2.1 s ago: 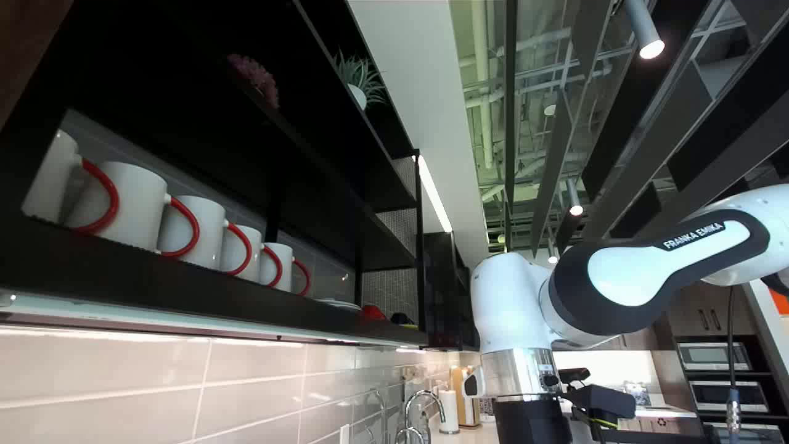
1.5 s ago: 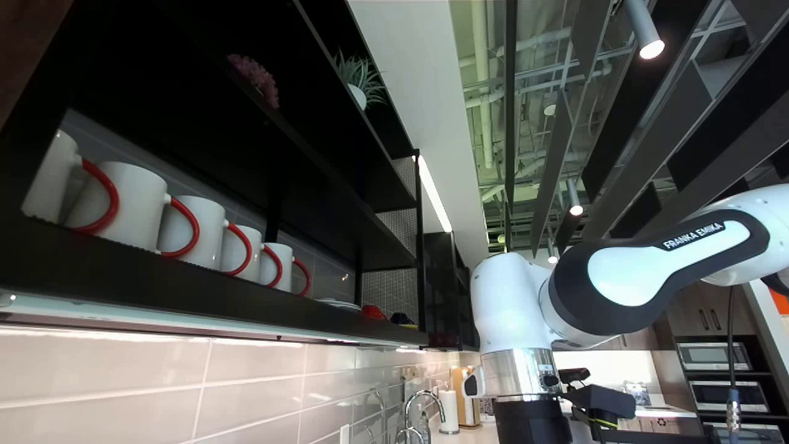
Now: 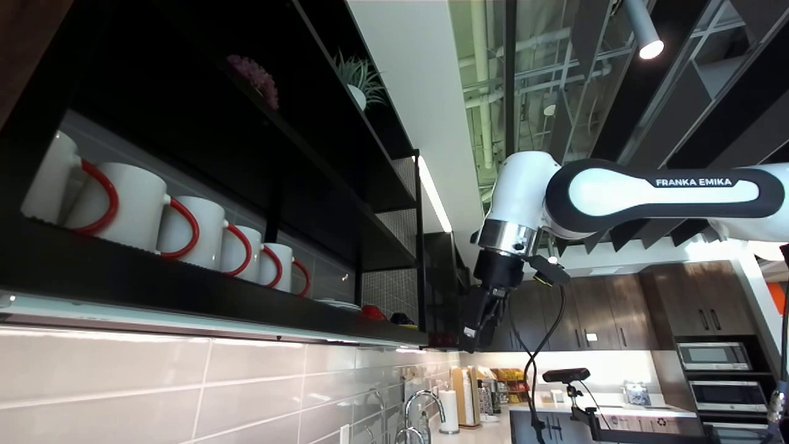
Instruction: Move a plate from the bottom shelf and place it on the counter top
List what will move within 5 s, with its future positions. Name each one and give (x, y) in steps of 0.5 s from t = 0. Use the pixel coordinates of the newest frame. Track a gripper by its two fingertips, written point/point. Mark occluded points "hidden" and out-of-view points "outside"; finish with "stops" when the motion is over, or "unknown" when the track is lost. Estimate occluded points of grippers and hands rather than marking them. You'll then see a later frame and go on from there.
gripper: (484, 344)/(467, 350) (484, 343)/(467, 349) (467, 308)/(448, 314) (440, 278)/(424, 286) (413, 268)/(400, 279) (412, 267)/(399, 278) (389, 267)/(380, 277) (373, 269)/(370, 284) (357, 279)/(357, 296) (338, 282)/(335, 301) (332, 277)/(328, 295)

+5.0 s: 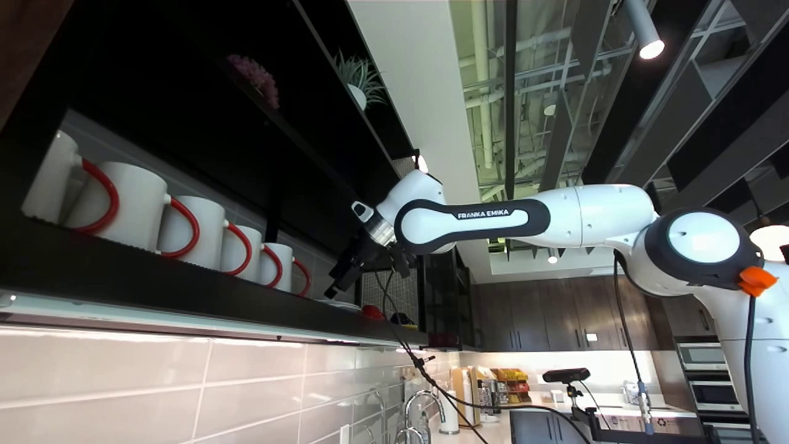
gripper: (332, 277)/(328, 295) (331, 280)/(327, 299) (328, 285)/(325, 300) (327, 288)/(325, 299) (327, 289)/(324, 301) stops

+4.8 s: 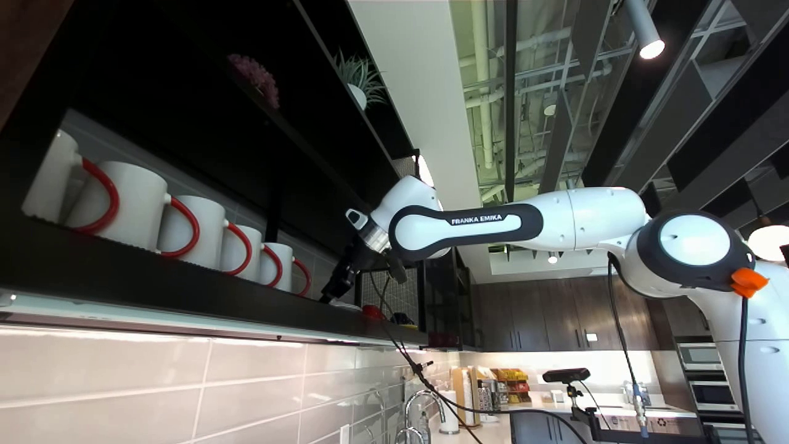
gripper: (325, 294)/(324, 302) (325, 295)/(324, 301) (327, 297)/(327, 298) (329, 295)/(329, 296) (329, 288)/(327, 299) (332, 283)/(329, 303) (333, 286)/(329, 306) (334, 286)/(329, 305) (335, 286)/(329, 305) (334, 283)/(328, 302) (336, 275)/(327, 292)

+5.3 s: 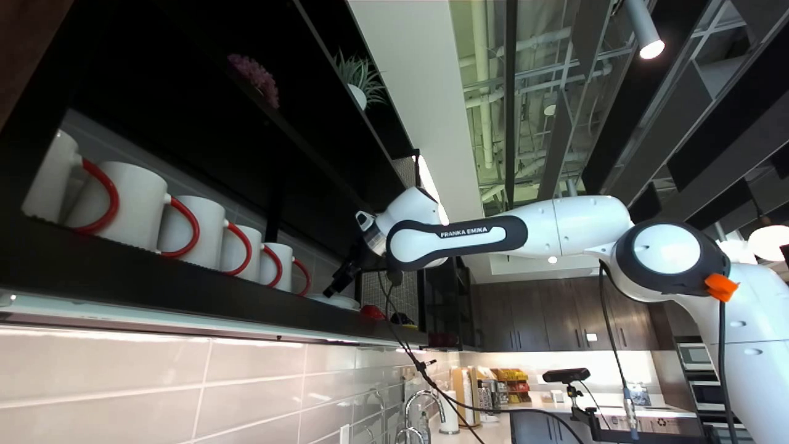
gripper: (335, 278)/(327, 294) (331, 289)/(326, 296) (336, 281)/(331, 287) (385, 267)/(369, 273) (398, 271)/(379, 274) (406, 300)/(384, 296) (391, 309)/(372, 294) (376, 312)/(359, 294) (364, 313)/(349, 297) (355, 314)/(348, 306) (355, 315)/(346, 306)

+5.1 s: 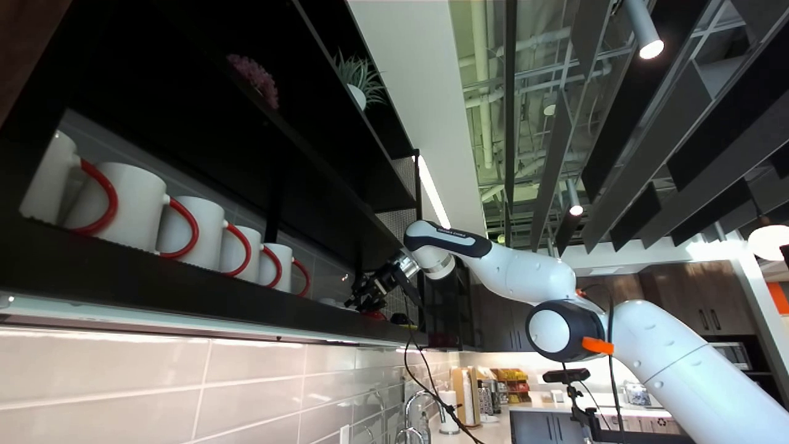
white plate: (332, 306) (331, 306) (332, 302) (339, 289) (351, 279) (363, 281) (375, 282) (376, 286) (386, 292) (411, 317) (430, 361)
gripper: (354, 315)/(347, 307) (350, 312)/(349, 311) (354, 300)/(354, 299) (367, 283)/(367, 282) (381, 278)/(381, 277) (393, 277)/(393, 276) (399, 279)/(399, 278) (396, 285)/(396, 284) (406, 282)/(405, 281) (435, 307)/(435, 306) (447, 348)/(446, 347)

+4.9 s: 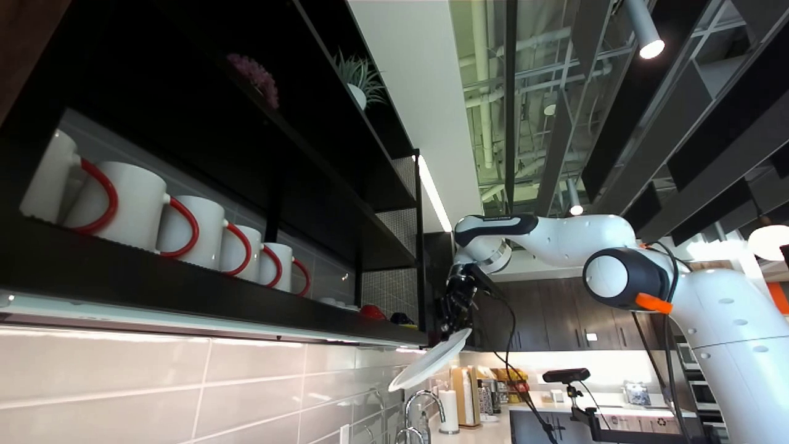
white plate: (430, 360) (430, 363) (451, 399) (472, 434) hidden hidden hidden hidden hidden hidden hidden
gripper: (447, 342)/(446, 342) (448, 346)/(448, 345) (461, 379)/(460, 379) (475, 421)/(474, 421) outside outside outside outside outside outside outside

